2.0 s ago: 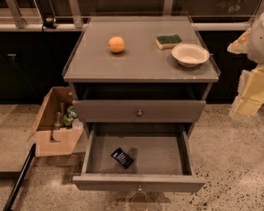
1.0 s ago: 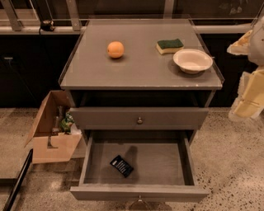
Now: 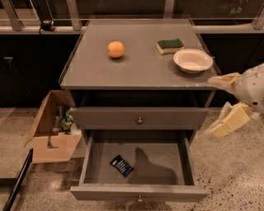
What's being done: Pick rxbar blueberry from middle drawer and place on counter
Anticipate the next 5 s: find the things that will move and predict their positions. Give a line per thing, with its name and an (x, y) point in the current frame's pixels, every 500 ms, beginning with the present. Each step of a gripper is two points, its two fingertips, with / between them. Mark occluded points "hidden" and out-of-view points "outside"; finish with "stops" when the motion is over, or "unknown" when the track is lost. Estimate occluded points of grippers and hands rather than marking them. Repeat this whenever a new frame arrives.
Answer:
robot gripper: (209, 81)/(207, 133) (204, 82)/(197, 135) (200, 84)/(187, 137) (197, 85)/(179, 138) (196, 84)/(178, 138) (191, 93)/(173, 144) (184, 102)/(167, 151) (177, 111)/(161, 157) (174, 114)/(158, 159) (167, 121)/(150, 163) (161, 127)/(144, 166)

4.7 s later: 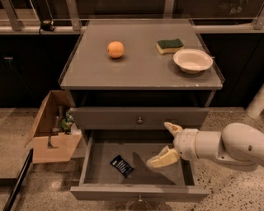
robot gripper: (165, 124)/(147, 164) (160, 128)/(142, 167) (154, 133)/(137, 170) (149, 138)/(131, 173) (145, 142)/(125, 175) (139, 141)/(120, 171) (136, 142)/(117, 170) (133, 143)/(114, 171) (131, 145)/(111, 172) (130, 145)/(110, 171) (130, 147)/(108, 173)

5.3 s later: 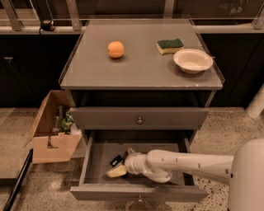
robot gripper: (129, 149)/(107, 174) (128, 150)/(106, 175) (127, 150)/(105, 175) (127, 149)/(105, 175) (128, 150)/(105, 176) (130, 150)/(109, 172) (129, 150)/(111, 168) (128, 151)/(112, 165) (126, 153)/(116, 162) (124, 154)/(117, 161) (122, 155)/(117, 160)

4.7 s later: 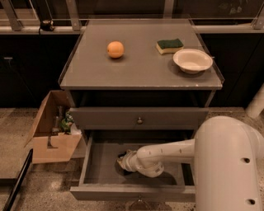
dark blue rxbar snack bar: (125, 164) (125, 164) (124, 165) (125, 165) (127, 165) (128, 165) (128, 165) (128, 165) (127, 164) (125, 162) (122, 157)
robot gripper: (123, 155)/(117, 160) (122, 155)/(116, 160) (121, 155)/(115, 160) (120, 155)/(116, 161) (121, 156)/(117, 161) (122, 156)/(119, 161) (122, 157)/(120, 161) (122, 157)/(121, 160) (121, 156)/(120, 158) (119, 152)/(118, 155) (115, 146)/(114, 150)

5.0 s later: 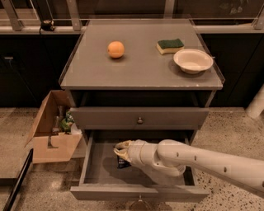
dark blue rxbar snack bar: (122, 157) (121, 153) (120, 150) (117, 146) (114, 140) (111, 135) (109, 131) (107, 126) (100, 117) (96, 110) (94, 102)
robot gripper: (115, 146)/(114, 150) (114, 143)/(113, 146) (112, 139)/(111, 143) (108, 135)/(107, 139) (105, 129)/(104, 133) (102, 124)/(102, 127) (100, 120)/(100, 123) (98, 115)/(98, 119) (90, 106)/(90, 109) (85, 98)/(85, 101) (83, 89)/(83, 93)

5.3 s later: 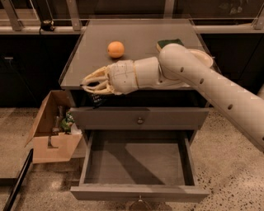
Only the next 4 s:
dark blue rxbar snack bar: (94, 95) (101, 90) (104, 78) (108, 67) (120, 61) (125, 64) (130, 68) stops
robot gripper: (82, 83)/(82, 87) (89, 77)/(89, 81) (92, 67)/(92, 70) (95, 54)/(95, 58) (107, 49)/(108, 53) (114, 52)/(115, 56) (119, 55)/(119, 59) stops

